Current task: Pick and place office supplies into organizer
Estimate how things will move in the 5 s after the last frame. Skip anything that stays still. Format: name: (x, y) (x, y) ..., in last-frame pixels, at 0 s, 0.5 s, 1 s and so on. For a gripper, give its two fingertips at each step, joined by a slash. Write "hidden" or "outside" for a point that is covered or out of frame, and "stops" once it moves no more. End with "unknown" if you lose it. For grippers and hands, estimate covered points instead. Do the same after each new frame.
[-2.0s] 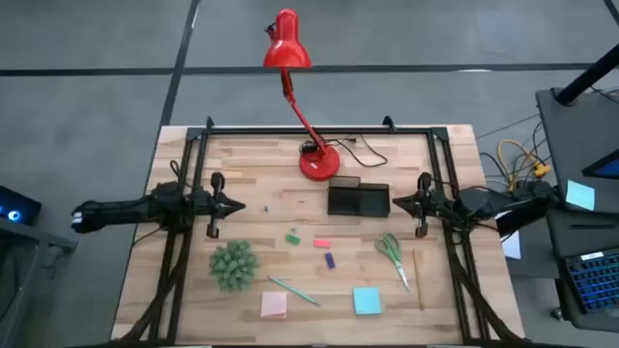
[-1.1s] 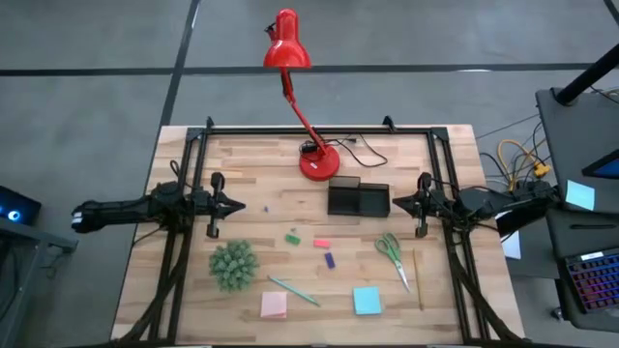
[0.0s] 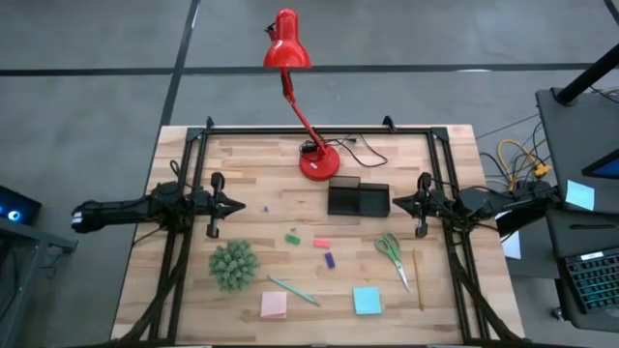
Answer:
robot's left gripper: (246, 208)/(246, 208) (246, 208)/(246, 208) (246, 208)/(246, 208) (246, 208)/(246, 208) (246, 204)/(246, 204) (246, 193)/(246, 193) (251, 188)/(252, 195) (252, 181)/(253, 188) (256, 182)/(257, 189) stops
robot's right gripper: (393, 200)/(393, 200) (393, 200)/(393, 200) (393, 200)/(393, 200) (393, 200)/(393, 199) (397, 195)/(397, 195) (393, 198)/(394, 194) (388, 198)/(390, 187) (384, 198)/(387, 189) (381, 219)/(385, 211) (380, 245)/(384, 236) (377, 256)/(381, 247)

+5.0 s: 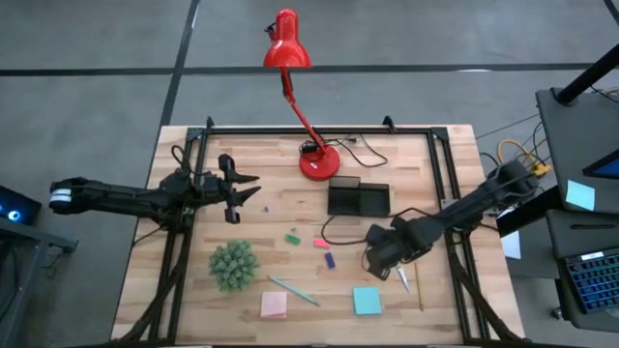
green-handled scissors: (392, 257) (392, 257) (392, 257) (392, 257) (392, 257) (392, 257) (392, 256) (393, 256) (393, 259) (388, 253) (379, 239)
robot's right gripper: (377, 256)/(381, 247) (375, 252)/(380, 244) (376, 252)/(381, 245) (375, 253)/(380, 245) (376, 254)/(381, 246) (377, 253)/(380, 248) (378, 253)/(379, 251) (379, 252)/(379, 252) (378, 255)/(378, 255) (371, 250)/(372, 250) (362, 234)/(362, 233)

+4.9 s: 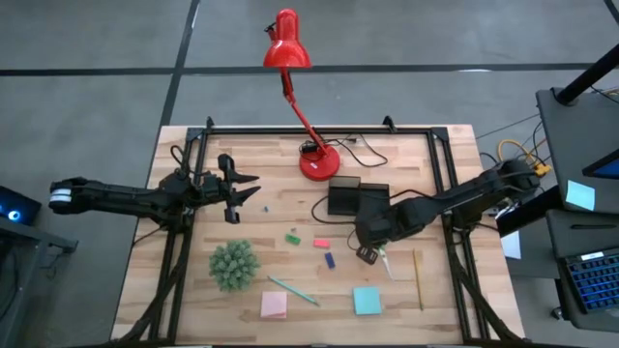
green-handled scissors: (379, 242) (376, 228) (374, 215) (373, 207) (372, 200) (370, 193) (369, 187) (372, 180) (373, 172) (364, 168) (358, 166)
robot's right gripper: (363, 237)/(364, 237) (360, 224)/(360, 224) (359, 212)/(359, 212) (359, 200)/(359, 200) (360, 192)/(360, 192) (361, 183)/(361, 182) (362, 177)/(363, 177) (363, 169)/(364, 168) (365, 163)/(365, 162) (357, 164)/(357, 164) (347, 165)/(348, 164)

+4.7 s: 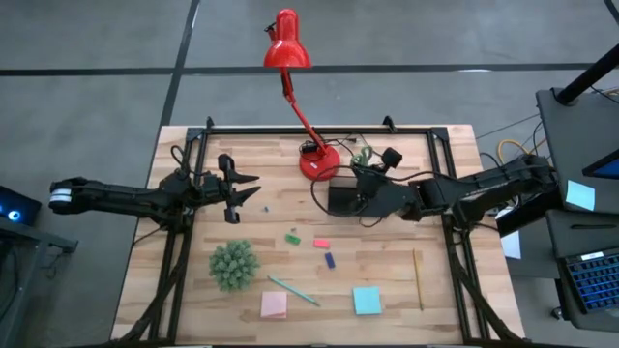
green-handled scissors: (360, 167) (357, 165) (355, 163) (359, 166) (360, 167) (358, 171) (351, 174) (342, 174) (339, 175) stops
robot's right gripper: (352, 164)/(352, 163) (346, 166)/(346, 165) (348, 165)/(348, 165) (356, 169)/(356, 169) (357, 173)/(357, 173) (356, 175)/(356, 175) (349, 175)/(349, 175) (340, 175)/(340, 175) (334, 177)/(334, 177) stops

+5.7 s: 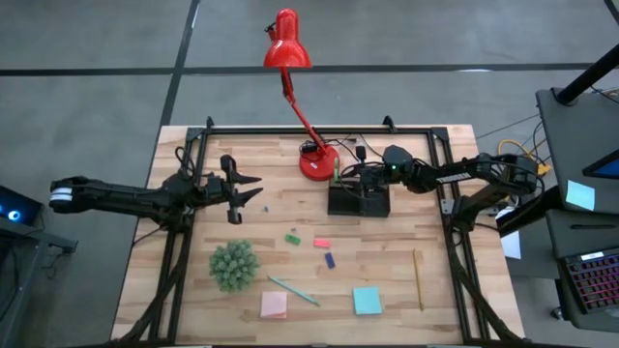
robot's right gripper: (335, 179)/(334, 179) (335, 179)/(335, 175) (335, 178)/(335, 174) (336, 177)/(336, 172) (342, 176)/(343, 172) (345, 185)/(347, 181) (351, 202)/(353, 199) (354, 222)/(356, 219) (371, 234)/(374, 231) (385, 253)/(388, 252) (396, 279)/(402, 276)

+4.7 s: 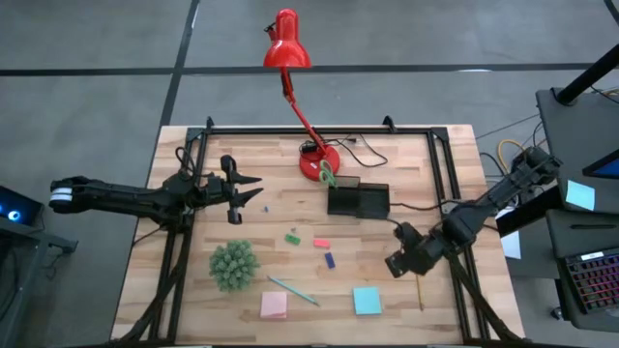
robot's right gripper: (390, 266)/(394, 264) (404, 285)/(411, 282) (415, 287)/(423, 285) (415, 282)/(424, 280) (413, 282)/(422, 280) (413, 284)/(422, 283) stops

